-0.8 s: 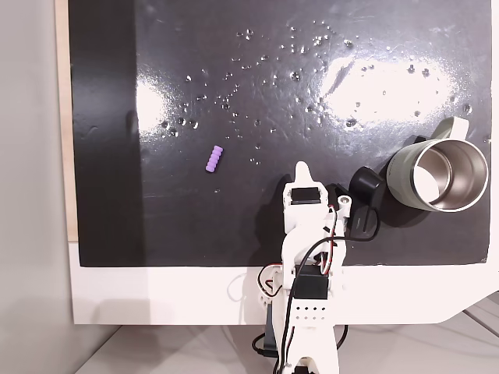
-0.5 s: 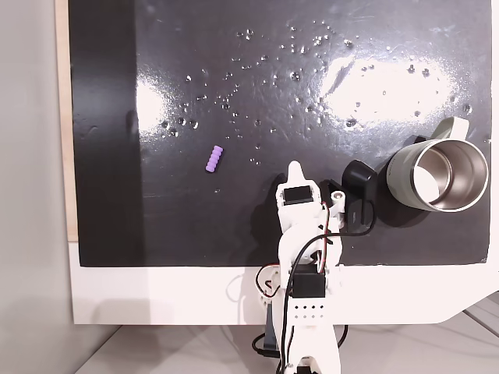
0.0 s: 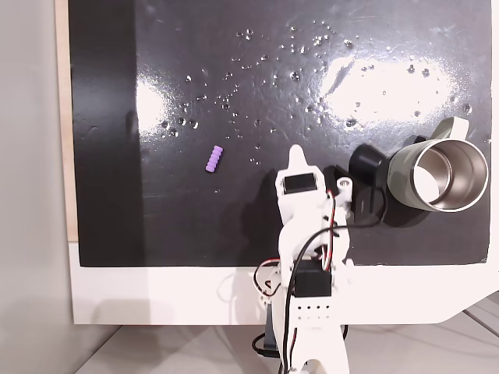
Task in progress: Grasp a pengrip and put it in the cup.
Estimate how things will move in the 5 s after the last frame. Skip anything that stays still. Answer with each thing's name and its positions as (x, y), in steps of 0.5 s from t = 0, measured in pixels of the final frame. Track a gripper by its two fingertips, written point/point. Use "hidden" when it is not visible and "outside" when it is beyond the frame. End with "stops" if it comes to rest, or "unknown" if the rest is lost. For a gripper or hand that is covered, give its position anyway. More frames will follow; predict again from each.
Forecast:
purple pen grip: (214, 159) (214, 159) (214, 159) (214, 159) hidden hidden hidden hidden hidden hidden (363, 215)
gripper: (296, 146)/(296, 146) (258, 98)/(258, 98) (256, 94)/(256, 94) (258, 103)/(255, 94) (231, 139)/(218, 125) (227, 158)/(208, 146) (230, 164)/(219, 160) (232, 162)/(231, 162) (248, 149)/(248, 148) (295, 183)/(294, 183) (369, 230)/(368, 230)

